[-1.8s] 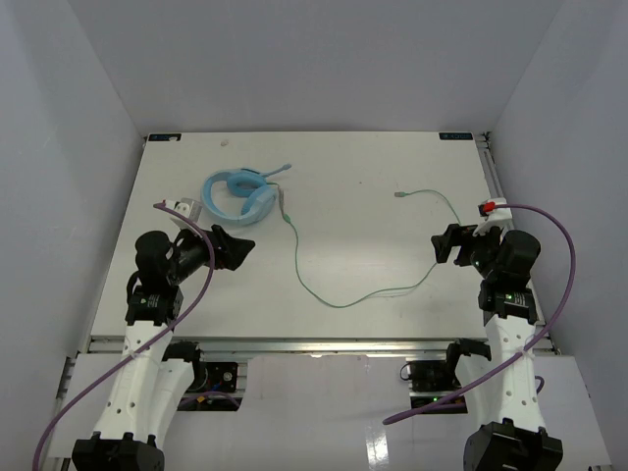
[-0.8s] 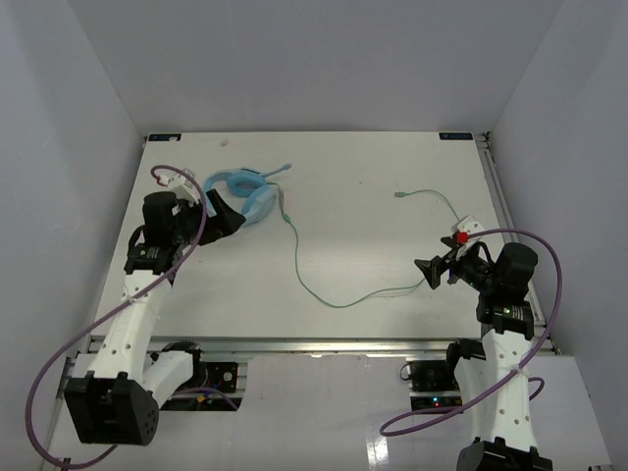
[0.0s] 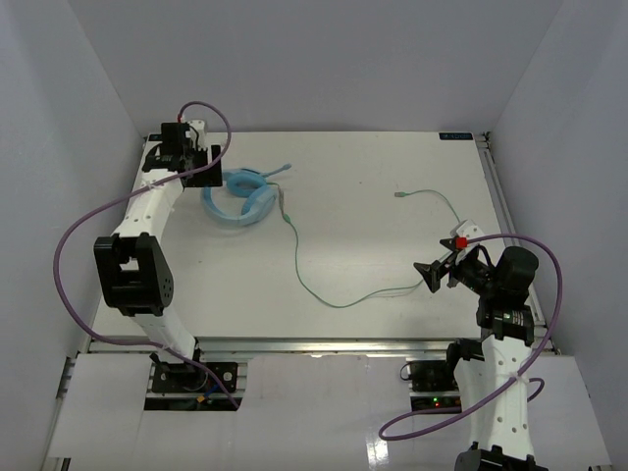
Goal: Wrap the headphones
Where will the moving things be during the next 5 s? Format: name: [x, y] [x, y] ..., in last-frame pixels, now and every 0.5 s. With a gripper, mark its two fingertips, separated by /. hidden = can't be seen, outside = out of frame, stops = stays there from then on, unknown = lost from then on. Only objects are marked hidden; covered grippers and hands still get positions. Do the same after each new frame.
light blue headphones: [242, 195] [242, 195] [242, 196] [242, 196] [244, 195] [254, 184] [256, 169] [258, 159] [257, 148] [253, 125] [248, 99]
green headphone cable: [357, 265] [357, 265] [357, 265] [357, 265] [359, 264] [364, 257] [368, 248] [370, 241] [369, 234] [362, 224] [349, 217]
robot's left gripper: [191, 181]/[220, 181] [190, 192]/[216, 196] [197, 202]/[218, 206] [201, 192]/[209, 194] [206, 195]/[210, 195] [217, 192]/[221, 190] [218, 177]/[222, 176] [220, 169]/[224, 168] [224, 169]/[227, 167] [221, 132]/[224, 131] [218, 113]/[221, 111]
robot's right gripper: [414, 262]/[439, 241] [414, 262]/[439, 241] [415, 262]/[439, 241] [415, 262]/[439, 241] [413, 264]/[437, 241] [391, 261]/[407, 231] [352, 214]/[369, 189] [318, 223]/[323, 191] [299, 234]/[298, 201] [320, 293]/[311, 270] [335, 315]/[329, 303]

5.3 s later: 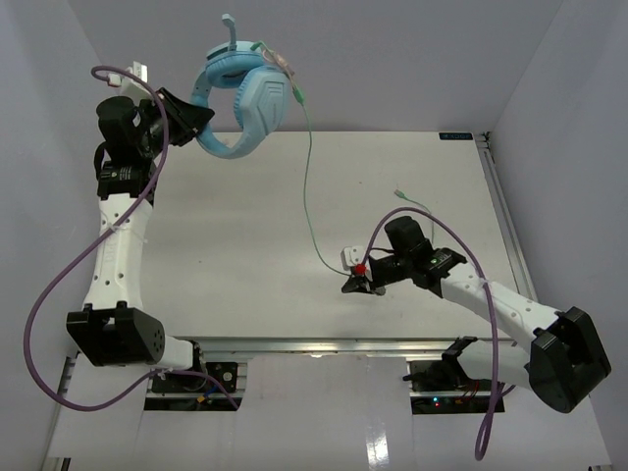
light blue headphones: [244, 95] [284, 182] [297, 226] [306, 262] [307, 252] [313, 209] [316, 156] [315, 106] [311, 87] [309, 88] [309, 96]
green headphone cable: [346, 216] [358, 227] [360, 223] [357, 216] [351, 207] [356, 194] [349, 179] [343, 162] [334, 168] [323, 187] [301, 194]
robot's left gripper: [209, 113]/[213, 111] [244, 177]/[249, 177] [264, 225]/[269, 227] [278, 227]/[281, 230] [282, 221]/[286, 225] [283, 166]/[287, 170] [274, 116]/[278, 119] [268, 90]/[274, 90] [253, 73]/[259, 72] [254, 85]/[260, 85] [255, 93]/[261, 93]
robot's right gripper: [341, 291]/[341, 290] [359, 235]/[359, 234] [367, 180]/[367, 179] [398, 154]/[398, 154] [388, 155]/[388, 155] [374, 183]/[374, 183] [354, 209]/[354, 208] [337, 225]/[337, 219] [329, 264]/[325, 257] [331, 281]/[325, 270] [321, 294]/[312, 283]

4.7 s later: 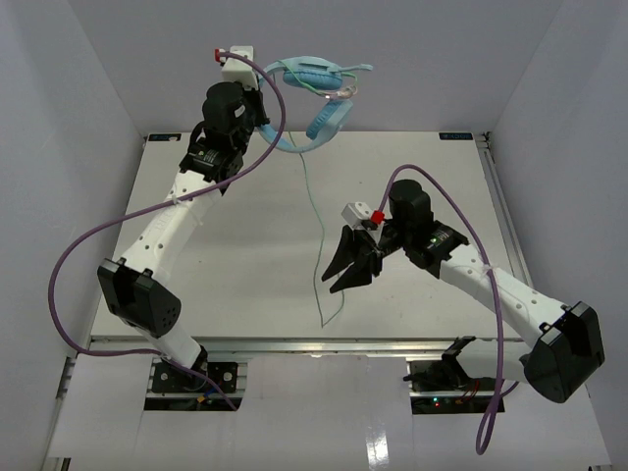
light blue headphones: [309, 101] [308, 92] [306, 86] [305, 84] [304, 83] [304, 85] [303, 89] [305, 89] stops
green headphone cable: [316, 201] [287, 187] [290, 183] [286, 180] [285, 179] [279, 181] [299, 184] [288, 179] stops
robot's left gripper: [255, 93]/[261, 93] [252, 86]/[258, 86] [243, 73]/[249, 73] [243, 73]/[250, 73] [245, 76]/[251, 75] [244, 76]/[251, 76] [243, 82]/[249, 81] [246, 81]/[252, 81] stops
robot's right gripper: [328, 290]/[321, 279] [315, 280]/[309, 264] [313, 231]/[322, 210] [286, 191]/[292, 182] [262, 198]/[264, 192] [250, 269]/[250, 267] [262, 287]/[255, 268] [282, 254]/[286, 244] [267, 209]/[271, 198] [259, 228]/[260, 218] [254, 208]/[257, 198]

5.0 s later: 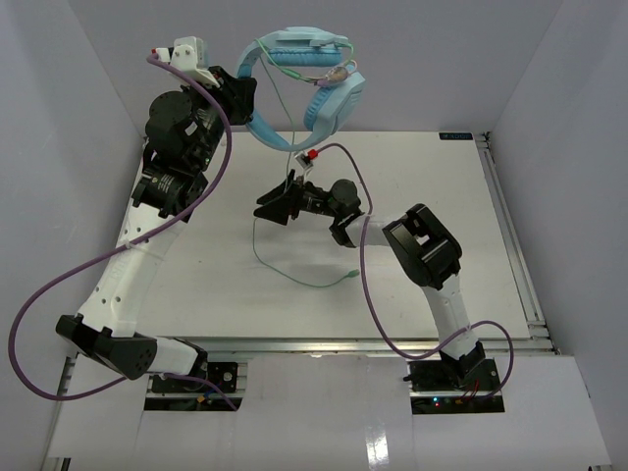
light blue headphones: [306, 84] [306, 83] [303, 81] [303, 89] [304, 114] [305, 136] [305, 155] [304, 170] [309, 183] [312, 198] [313, 197]
green headphone cable: [289, 176] [286, 175] [293, 177] [297, 179] [297, 175] [301, 170] [306, 167] [314, 177] [320, 181] [317, 183] [310, 182]
robot's left gripper: [248, 79]/[254, 78] [248, 79]/[254, 78] [244, 78]/[250, 77] [245, 81]/[252, 80] [246, 94]/[252, 94] [252, 134]/[258, 134] [255, 143]/[261, 144] [258, 152]/[264, 153] [264, 161]/[270, 163] [274, 170]/[279, 173] [279, 166]/[284, 169]
robot's right gripper: [254, 210]/[257, 200] [253, 190]/[255, 187] [262, 217]/[262, 217] [277, 247]/[277, 247] [276, 216]/[276, 216] [327, 167]/[327, 167] [337, 136]/[337, 136] [343, 130]/[353, 113] [365, 114]/[379, 93] [344, 95]/[360, 71] [323, 141]/[331, 124]

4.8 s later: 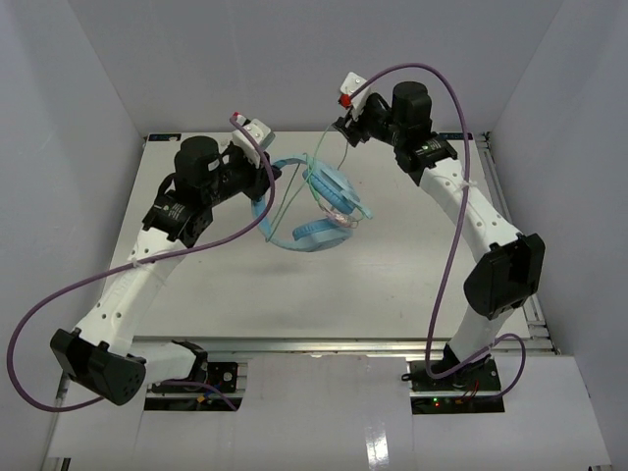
light blue headphones: [312, 203] [315, 189] [319, 175] [318, 149] [313, 107] [300, 94] [294, 88] [289, 82] [281, 77] [287, 86] [294, 110]
green headphone cable: [311, 184] [308, 181] [305, 178] [303, 153] [294, 125] [293, 113] [287, 107] [284, 102] [280, 98] [280, 108] [282, 127]
robot's left gripper: [277, 168]/[282, 171] [281, 155]/[285, 159] [279, 139]/[284, 142] [275, 119]/[280, 122] [253, 89]/[259, 90] [234, 80]/[241, 80] [231, 79]/[238, 78] [222, 73]/[228, 72] [214, 72]/[221, 71] [228, 83]/[235, 82] [239, 102]/[246, 102]
robot's right gripper: [333, 123]/[345, 104] [301, 167]/[301, 155] [278, 214]/[271, 209] [286, 235]/[281, 230] [280, 275]/[278, 274] [283, 266]/[283, 266] [279, 266]/[279, 266] [297, 238]/[297, 238] [312, 225]/[313, 224] [310, 241]/[310, 241] [322, 217]/[322, 217]

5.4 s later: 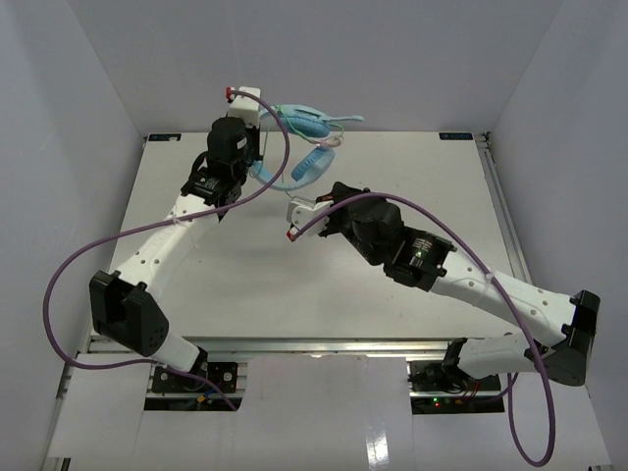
light blue headphones: [297, 145] [301, 182] [305, 203] [309, 219] [310, 228] [310, 236] [310, 241] [312, 242] [307, 238] [307, 223] [306, 219]
green headphone cable: [289, 154] [292, 183] [299, 202] [307, 218] [309, 225] [312, 232] [316, 238] [319, 238] [316, 232] [313, 215] [313, 211]
robot's left gripper: [247, 131]/[253, 132] [262, 165]/[267, 167] [274, 179]/[279, 182] [276, 188]/[281, 192] [280, 195]/[284, 199] [281, 200]/[285, 204] [281, 209]/[285, 212] [283, 211]/[287, 214] [277, 208]/[281, 211] [275, 203]/[279, 204] [272, 205]/[277, 206]
robot's right gripper: [335, 183]/[335, 183] [350, 150]/[351, 149] [354, 137]/[354, 137] [342, 147]/[342, 147] [335, 156]/[335, 156] [333, 176]/[337, 165] [331, 191]/[342, 163] [343, 191]/[356, 162] [363, 180]/[381, 151] [380, 209]/[401, 182] [381, 232]/[401, 206]

